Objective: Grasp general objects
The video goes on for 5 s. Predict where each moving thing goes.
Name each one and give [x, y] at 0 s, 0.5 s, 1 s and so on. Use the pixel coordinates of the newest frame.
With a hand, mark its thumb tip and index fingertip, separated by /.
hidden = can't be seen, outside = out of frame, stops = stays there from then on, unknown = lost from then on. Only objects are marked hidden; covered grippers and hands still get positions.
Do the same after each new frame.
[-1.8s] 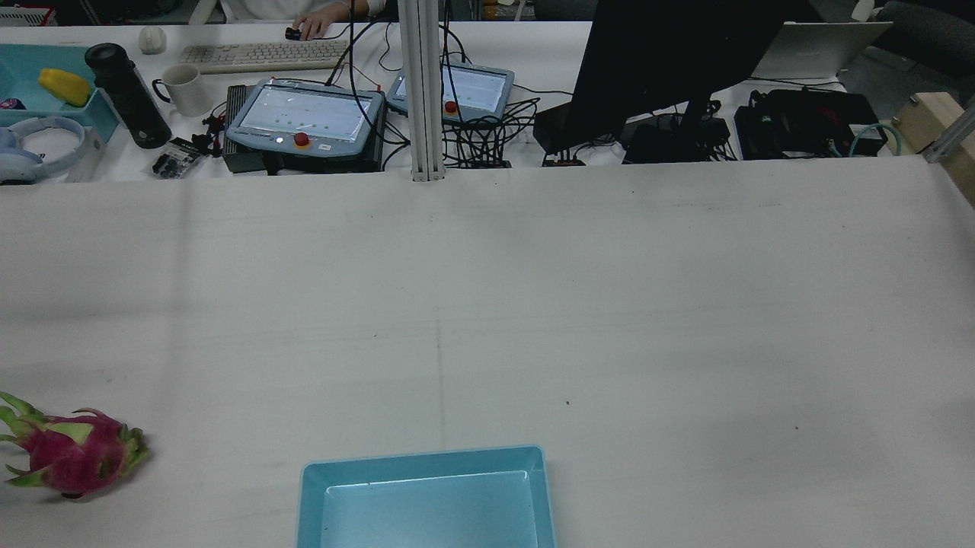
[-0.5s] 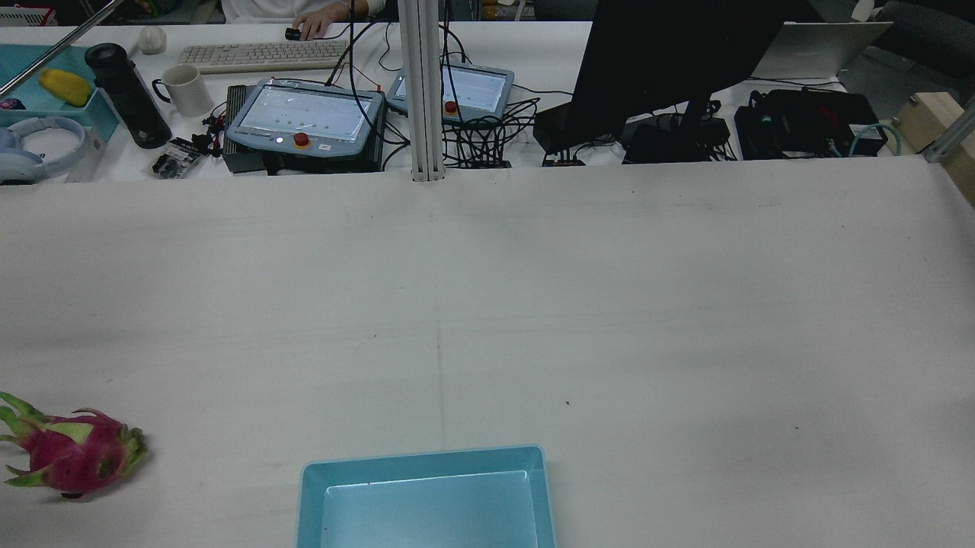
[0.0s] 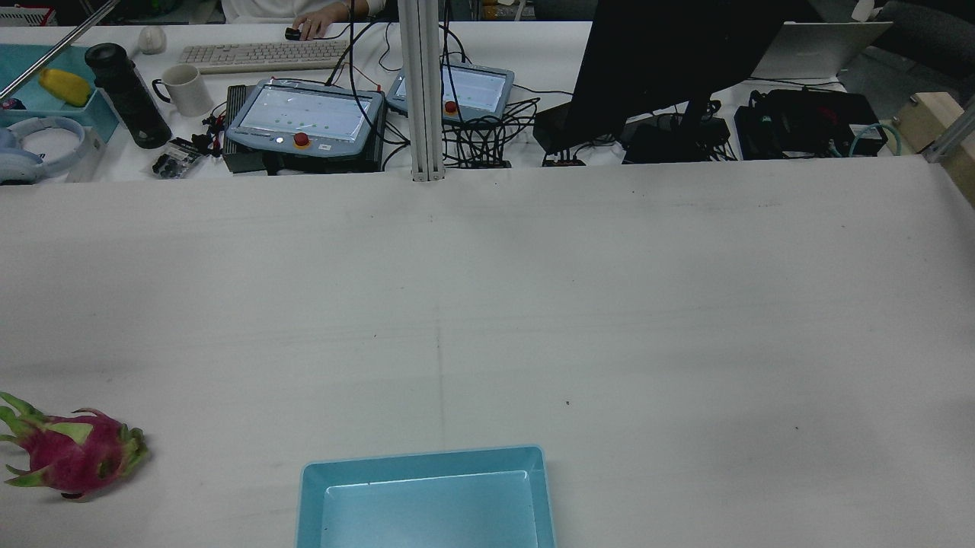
white five-fingered robot hand: outside [0, 261]/[36, 194] [0, 335]/[21, 268] [0, 370]/[28, 296] [0, 373]/[25, 297] [0, 373]/[18, 298] [0, 417]/[9, 347] [0, 423]/[8, 353] [0, 418]/[9, 347] [0, 415]/[12, 342] [0, 411]/[15, 338]

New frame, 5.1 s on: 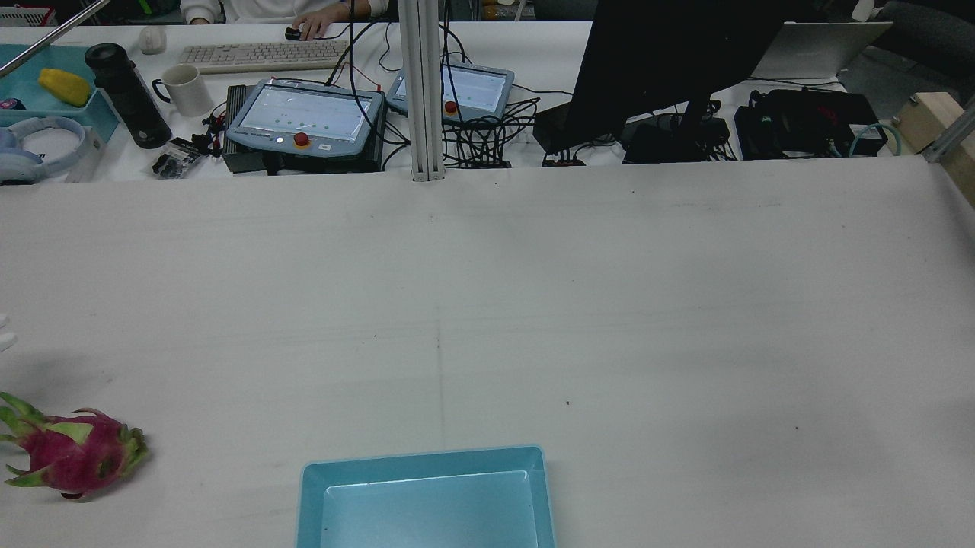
white five-fingered robot hand: [0, 411]/[15, 338] outside outside outside outside outside outside outside outside outside [0, 469]/[51, 396]

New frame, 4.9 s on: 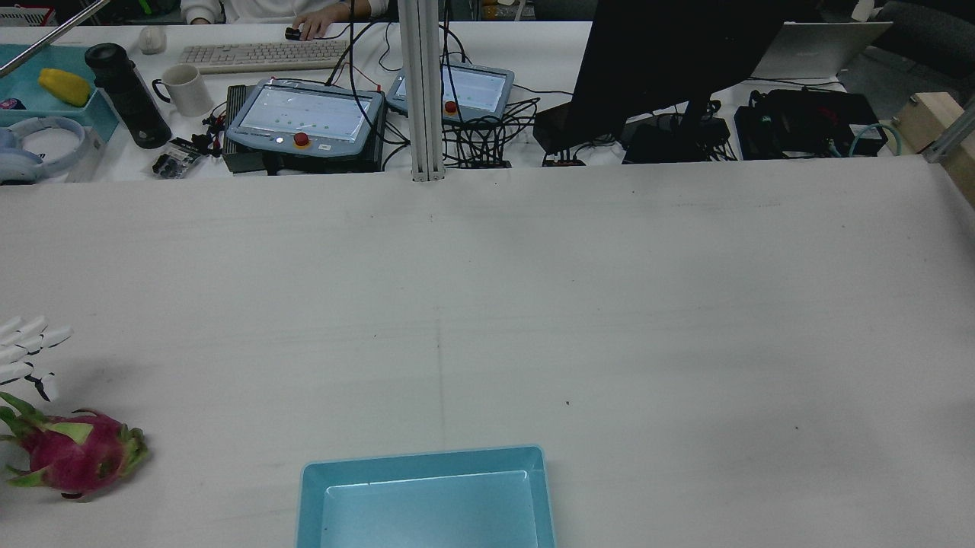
pink dragon fruit: [75, 452] [75, 452] [75, 452] [75, 452] [75, 452] [75, 452] [81, 453] [94, 455] [107, 457] [114, 454] [120, 452]
white five-fingered robot hand: [0, 472]/[52, 399] [0, 447]/[40, 370] [0, 450]/[16, 373] [0, 480]/[62, 402] [0, 486]/[73, 406] [0, 489]/[76, 406] [13, 494]/[96, 404] [42, 504]/[135, 400] [71, 513]/[173, 396] [99, 508]/[165, 408] [123, 504]/[157, 419]

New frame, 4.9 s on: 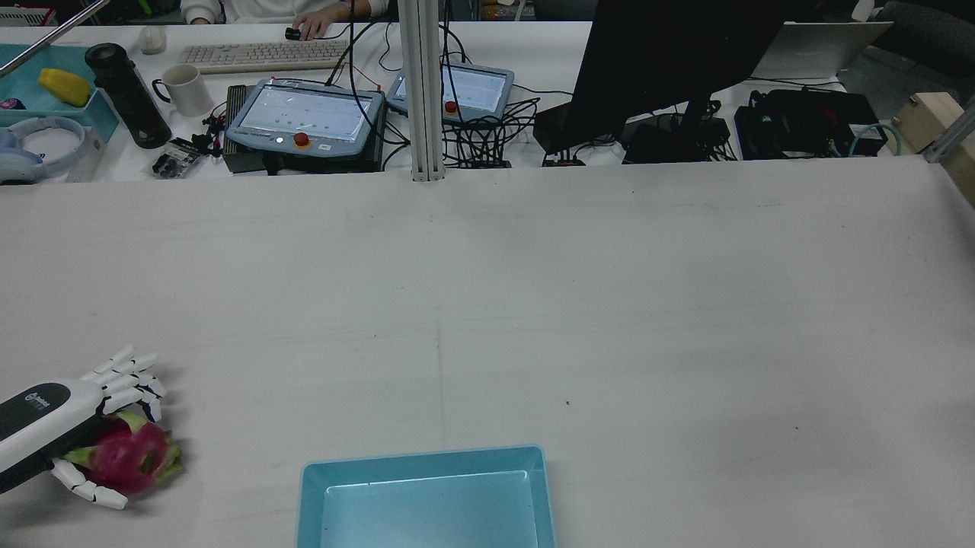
pink dragon fruit: [120, 452] [120, 455] [119, 457] [119, 460] [116, 455] [98, 417] [99, 428] [136, 486] [145, 498] [224, 515] [303, 532]
white five-fingered robot hand: [123, 504]/[157, 419] [118, 508]/[157, 420] [113, 512]/[158, 421] [107, 516]/[159, 421] [101, 513]/[160, 410] [85, 483]/[140, 369] [78, 505]/[143, 383] [98, 546]/[189, 445] [104, 546]/[200, 459] [189, 546]/[281, 490] [275, 546]/[363, 521]

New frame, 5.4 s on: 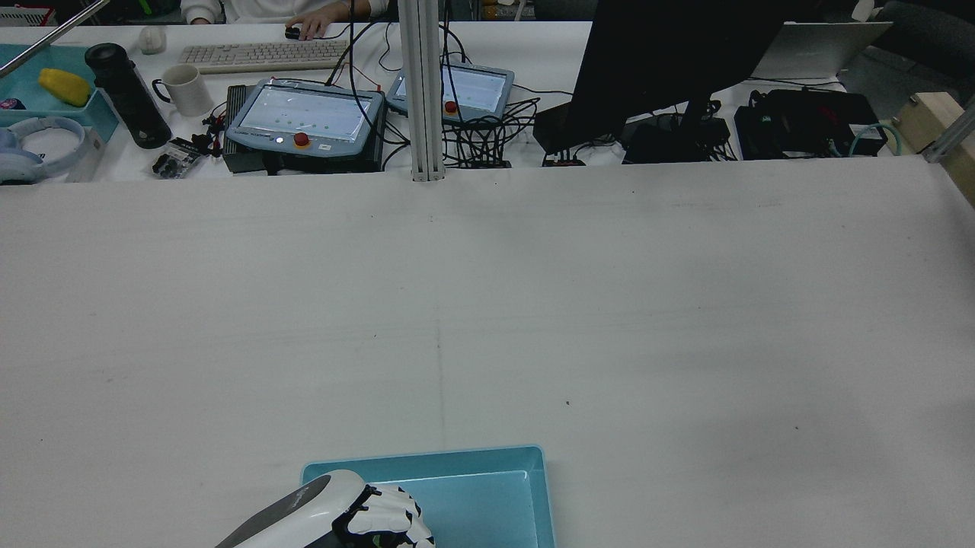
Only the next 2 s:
pink dragon fruit: [370, 546] hidden hidden hidden [465, 513]
white five-fingered robot hand: [347, 546]/[433, 546] [371, 546]/[455, 546] [384, 546]/[471, 546] [383, 546]/[470, 546] [374, 546]/[455, 546]

